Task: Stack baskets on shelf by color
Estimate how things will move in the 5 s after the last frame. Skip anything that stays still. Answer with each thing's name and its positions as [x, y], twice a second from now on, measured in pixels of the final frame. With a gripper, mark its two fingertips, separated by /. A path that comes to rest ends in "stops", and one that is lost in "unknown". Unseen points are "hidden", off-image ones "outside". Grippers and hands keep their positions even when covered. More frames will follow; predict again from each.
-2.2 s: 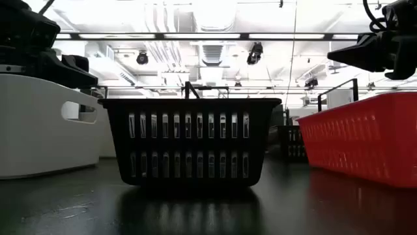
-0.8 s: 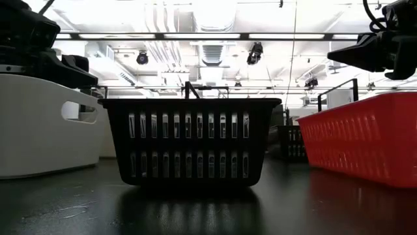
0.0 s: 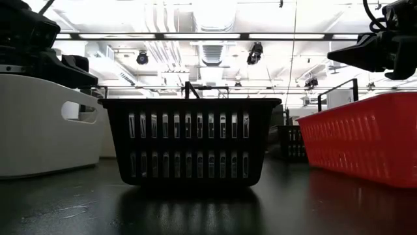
left gripper: [98, 80]/[95, 82] [105, 61]/[102, 64] [102, 14]/[99, 16] [98, 21]/[92, 23] [93, 29]/[85, 31] [89, 36]/[78, 38] [93, 39]/[85, 42] [93, 37]/[85, 40] stops
right gripper: [327, 55]/[329, 57] [327, 54]/[329, 56] [327, 48]/[329, 52] [312, 37]/[314, 40] [296, 26]/[298, 29] [281, 14]/[283, 18] [249, 36]/[251, 39] [219, 76]/[222, 78] [212, 115]/[216, 118] [218, 128]/[221, 131] [222, 128]/[223, 131]

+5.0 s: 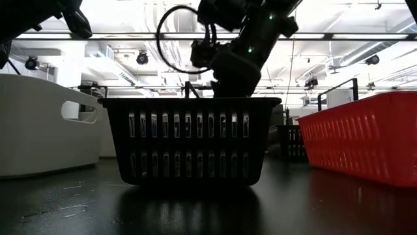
right gripper: [222, 128]/[223, 131] [216, 81]/[218, 83] [215, 76]/[217, 78] [216, 106]/[218, 107] [223, 118]/[225, 119] [224, 116]/[226, 118] [240, 112]/[243, 114] [247, 117]/[250, 119] [241, 121]/[243, 122] [246, 98]/[249, 99] [254, 97]/[257, 99]

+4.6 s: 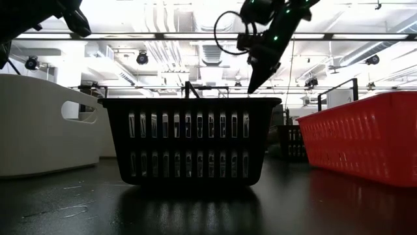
right gripper: [248, 92]/[250, 93] [256, 99]/[259, 101] [250, 107]/[253, 109] [238, 102]/[240, 104] [231, 104]/[233, 105] [222, 105]/[225, 107] [209, 110]/[211, 112] [200, 117]/[202, 119] [204, 103]/[207, 105] [220, 90]/[223, 92] [241, 89]/[244, 91]

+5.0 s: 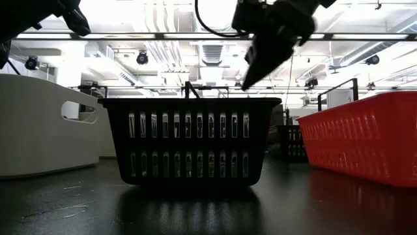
black slotted basket: [302, 144] [302, 144] [302, 144] [300, 143] [294, 137] [284, 116] [264, 77] [239, 74] [220, 82] [220, 91] [219, 100]
right gripper: [241, 89]/[244, 91] [268, 109]/[273, 112] [296, 128]/[302, 134] [308, 139]/[313, 143] [304, 133]/[307, 136] [288, 109]/[291, 110] [265, 66]/[267, 67] [237, 66]/[240, 67] [215, 76]/[218, 78] [215, 86]/[218, 87] [216, 95]/[218, 97]

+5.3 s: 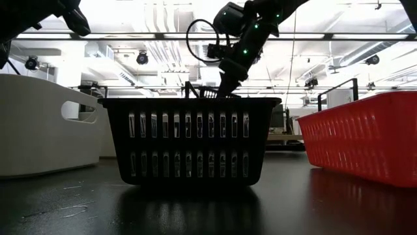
right gripper: [215, 99]/[218, 101] [213, 101]/[217, 103] [209, 96]/[213, 98] [205, 88]/[208, 90] [200, 80]/[203, 83] [215, 87]/[218, 90] [227, 93]/[231, 95] [227, 93]/[231, 95] [232, 90]/[236, 93] [258, 79]/[263, 82] [279, 70]/[285, 72]

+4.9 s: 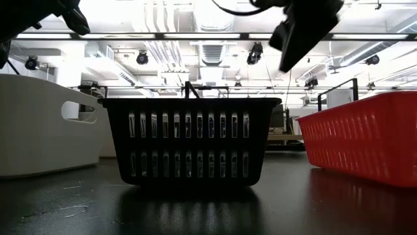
red slotted basket: [370, 138] [370, 138] [370, 138] [370, 138] [370, 138] [358, 130] [311, 90] [283, 72] [286, 89] [285, 103] [275, 101]
left gripper: [89, 31]/[83, 34] [91, 28]/[83, 31] [92, 25]/[84, 29] [94, 22]/[86, 27] [94, 21]/[86, 25] [93, 19]/[85, 23] [91, 17]/[84, 21] [86, 12]/[79, 17] [78, 6]/[71, 10] [74, 3]/[66, 7] [72, 2]/[65, 6]
right gripper: [279, 70]/[285, 72] outside outside outside [416, 114]/[416, 117] [403, 117]/[403, 120] [331, 78]/[333, 80] [287, 60]/[290, 61] [287, 79]/[290, 81] [285, 94]/[288, 95] [275, 92]/[278, 93]

